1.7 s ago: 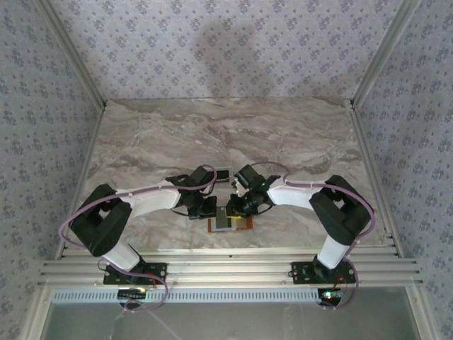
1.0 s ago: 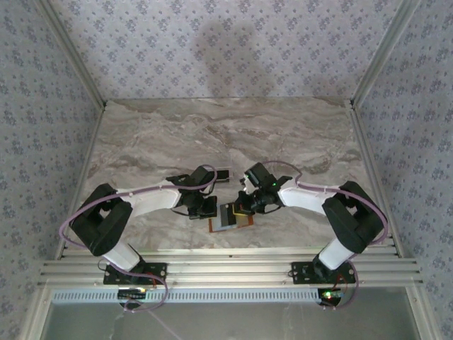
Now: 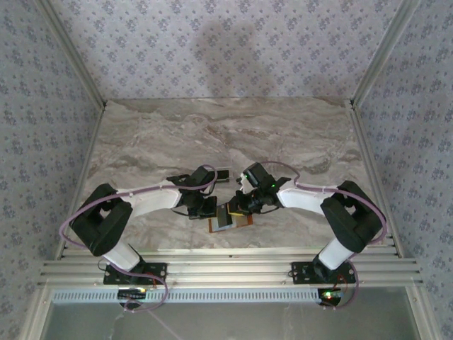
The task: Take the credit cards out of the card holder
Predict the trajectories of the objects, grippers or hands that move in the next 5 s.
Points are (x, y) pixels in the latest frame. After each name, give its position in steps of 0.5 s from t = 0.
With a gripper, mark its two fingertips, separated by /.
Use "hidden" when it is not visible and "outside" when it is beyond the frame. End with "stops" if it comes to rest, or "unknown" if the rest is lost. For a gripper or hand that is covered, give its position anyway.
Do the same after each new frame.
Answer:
black credit card: (224, 215) (226, 214) (233, 213) (233, 215) (234, 215) (235, 205) (233, 191) (228, 181) (222, 176) (219, 176) (218, 175)
robot's left gripper: (213, 216)/(213, 216) (213, 216)/(213, 216) (213, 216)/(213, 216) (213, 216)/(213, 216) (213, 216)/(214, 216) (209, 217)/(211, 216) (204, 213)/(207, 212) (191, 219)/(194, 218) (184, 216)/(187, 215) stops
robot's right gripper: (229, 212)/(231, 212) (232, 212)/(233, 212) (239, 211)/(239, 211) (238, 212)/(240, 212) (236, 214)/(237, 214) (237, 204)/(237, 204) (234, 187)/(234, 187) (230, 180)/(230, 180) (220, 169)/(220, 169) (220, 173)/(220, 173) (220, 176)/(220, 176)

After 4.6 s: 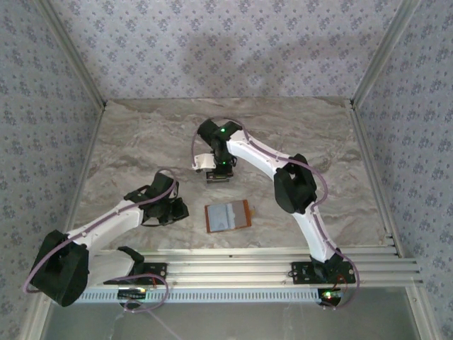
robot's left gripper: (183, 216)/(186, 214) (182, 217)/(185, 216) (183, 219)/(186, 217) (183, 219)/(186, 217) (189, 216)/(191, 216) (206, 212)/(206, 212) (207, 216)/(208, 216) stops
robot's right gripper: (220, 174)/(220, 174) (220, 176)/(220, 176) (217, 176)/(217, 175) (217, 171)/(218, 169) (216, 166)/(217, 163) (224, 173)/(224, 173) (222, 190)/(223, 190) (213, 208)/(215, 208) (210, 213)/(212, 213) (213, 214)/(218, 214) (220, 213)/(230, 212)

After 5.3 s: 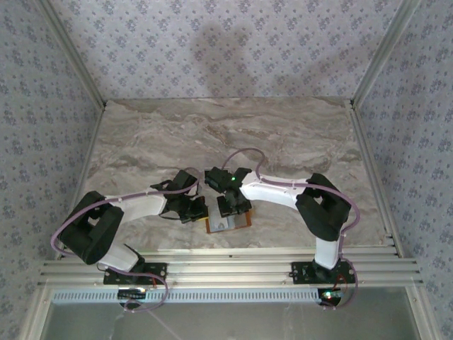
robot's right gripper: (227, 213)/(238, 210) (238, 214)/(248, 210) (240, 209)/(250, 206) (225, 214)/(233, 213) (223, 212)/(229, 212) (222, 214)/(228, 214) (220, 214)/(226, 215) (222, 214)/(228, 215) (224, 214)/(230, 215) stops

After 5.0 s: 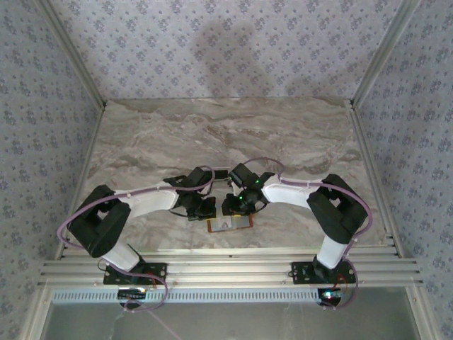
white credit card: (223, 217) (224, 217) (224, 217) (226, 216) (229, 215) (229, 214) (230, 213) (235, 213) (240, 211) (240, 200) (236, 188)
robot's left gripper: (213, 217)/(213, 217) (213, 217)/(213, 217) (213, 217)/(214, 217) (213, 217)/(214, 217) (214, 217)/(214, 217) (214, 217)/(214, 217) (214, 217)/(214, 217) (214, 217)/(214, 217) (212, 216)/(213, 216) (206, 214)/(207, 214) (198, 217)/(200, 217)
robot's right gripper: (226, 214)/(232, 214) (226, 214)/(231, 215) (228, 214)/(230, 215) (231, 213)/(232, 213) (235, 211)/(236, 211) (233, 210)/(235, 210) (233, 210)/(233, 210) (239, 210)/(239, 210) (243, 208)/(243, 208) (243, 194)/(243, 194) (239, 184)/(239, 184)

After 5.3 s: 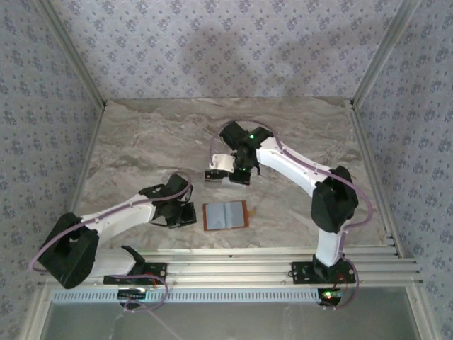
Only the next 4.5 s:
white credit card: (234, 181) (219, 162) (215, 164) (217, 166) stops
robot's left gripper: (191, 222)/(193, 221) (183, 224)/(186, 223) (180, 225)/(182, 224) (178, 225)/(181, 224) (178, 225)/(180, 224) (177, 226)/(180, 225) (177, 227)/(180, 225) (179, 225)/(182, 224) (190, 216)/(192, 215) (205, 212)/(205, 212)
robot's right gripper: (235, 180)/(235, 179) (219, 161)/(219, 160) (215, 163)/(215, 163) (215, 169)/(215, 169) (219, 170)/(219, 169) (218, 170)/(219, 166) (218, 163)/(219, 157) (220, 160)/(222, 153) (225, 156)/(230, 152) (224, 179)/(229, 179)

